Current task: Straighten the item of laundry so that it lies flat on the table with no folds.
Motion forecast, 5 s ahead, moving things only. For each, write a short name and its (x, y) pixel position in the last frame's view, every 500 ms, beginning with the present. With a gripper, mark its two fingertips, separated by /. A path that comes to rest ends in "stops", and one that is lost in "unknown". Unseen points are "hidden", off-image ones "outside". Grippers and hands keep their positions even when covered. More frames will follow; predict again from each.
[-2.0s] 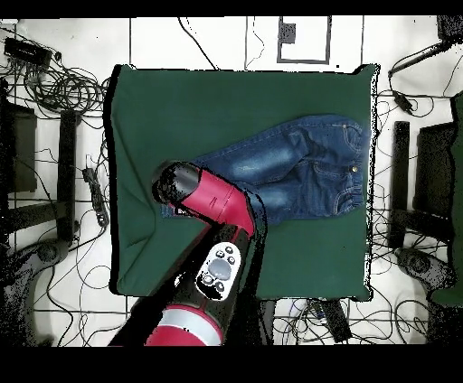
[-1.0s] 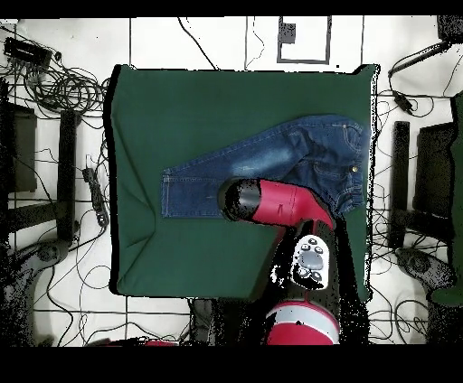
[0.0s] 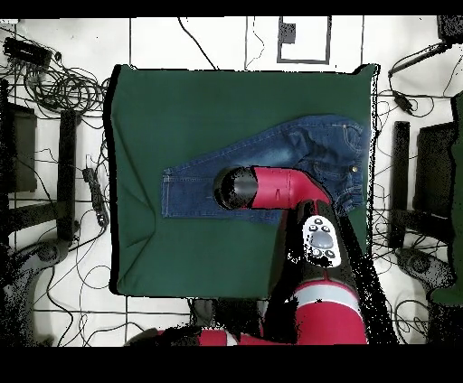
blue jeans: (279, 175) (279, 175) (279, 175) (279, 175) (279, 175) (278, 175) (277, 175) (276, 175) (274, 175) (271, 176) (264, 176)
gripper: (247, 190)/(247, 190) (232, 188)/(232, 188) (229, 193)/(229, 193) (229, 193)/(229, 193) (227, 193)/(227, 193) (221, 193)/(221, 193) (216, 192)/(216, 192) (212, 191)/(212, 191) (211, 190)/(211, 190) (203, 188)/(203, 188) (194, 186)/(194, 186)

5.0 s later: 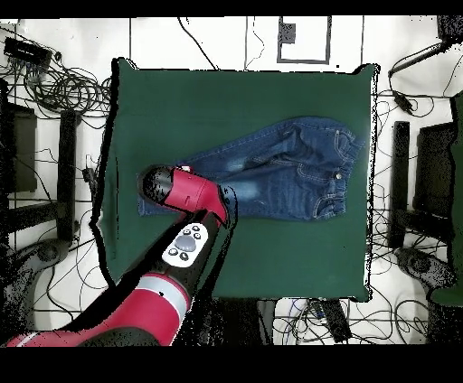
gripper: (195, 187)/(195, 187) (196, 187)/(196, 187) (208, 195)/(208, 195) (216, 199)/(216, 199) (215, 196)/(215, 196) (234, 201)/(234, 201) (269, 197)/(269, 197) (268, 193)/(268, 193) (263, 185)/(263, 185) (270, 180)/(270, 180) (283, 175)/(283, 175)

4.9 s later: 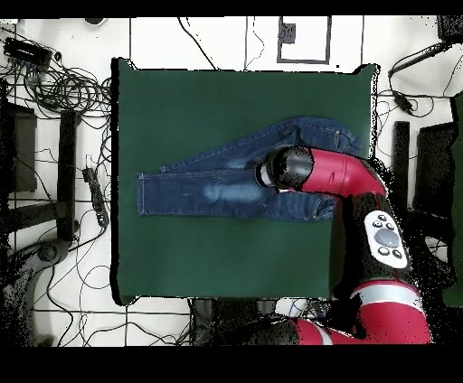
gripper: (279, 177)/(279, 177) (287, 170)/(287, 170) (284, 161)/(284, 161) (287, 153)/(287, 153) (294, 145)/(294, 145) (290, 139)/(290, 139) (284, 142)/(284, 142) (275, 143)/(275, 143) (259, 143)/(259, 143) (239, 143)/(239, 143) (235, 150)/(235, 150)

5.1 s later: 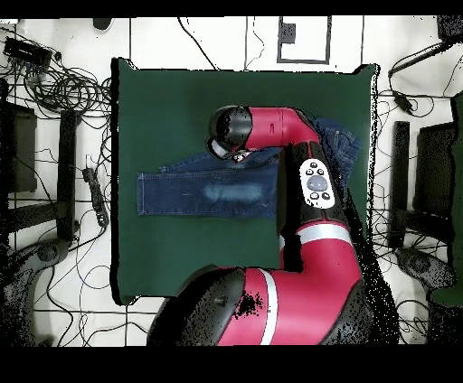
blue jeans: (263, 176) (263, 176) (263, 176) (262, 175) (262, 173) (260, 173) (260, 172) (259, 171) (258, 169) stops
gripper: (234, 152)/(234, 152) (231, 155)/(231, 155) (231, 154)/(231, 154) (227, 151)/(227, 151) (221, 145)/(221, 145) (220, 143)/(220, 143) (220, 141)/(220, 141) (219, 139)/(219, 139) (218, 133)/(218, 133) (215, 127)/(215, 127) (207, 126)/(207, 126)

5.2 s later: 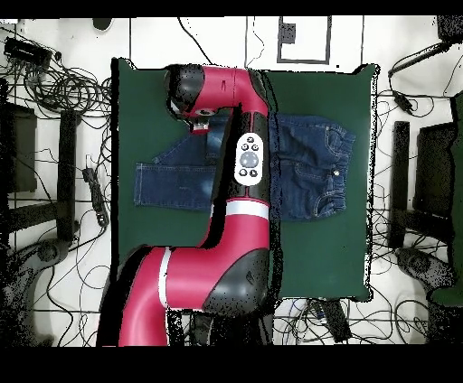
gripper: (203, 127)/(203, 127) (197, 124)/(197, 124) (191, 126)/(191, 126) (200, 132)/(200, 132) (204, 125)/(204, 125) (204, 129)/(204, 129) (212, 146)/(212, 146) (220, 155)/(220, 155) (217, 156)/(217, 156) (210, 153)/(210, 153) (200, 156)/(200, 156)

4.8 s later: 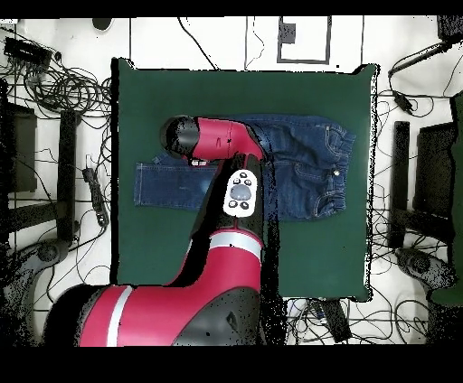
blue jeans: (255, 168) (255, 168) (255, 168) (254, 167) (253, 166) (252, 165) (251, 165) (250, 164) (249, 163) stops
gripper: (204, 154)/(204, 154) (194, 160)/(194, 160) (191, 158)/(191, 158) (191, 152)/(191, 152) (192, 146)/(192, 146) (189, 143)/(189, 143) (185, 138)/(185, 138) (176, 129)/(176, 129) (173, 119)/(173, 119) (172, 116)/(172, 116) (169, 115)/(169, 115)

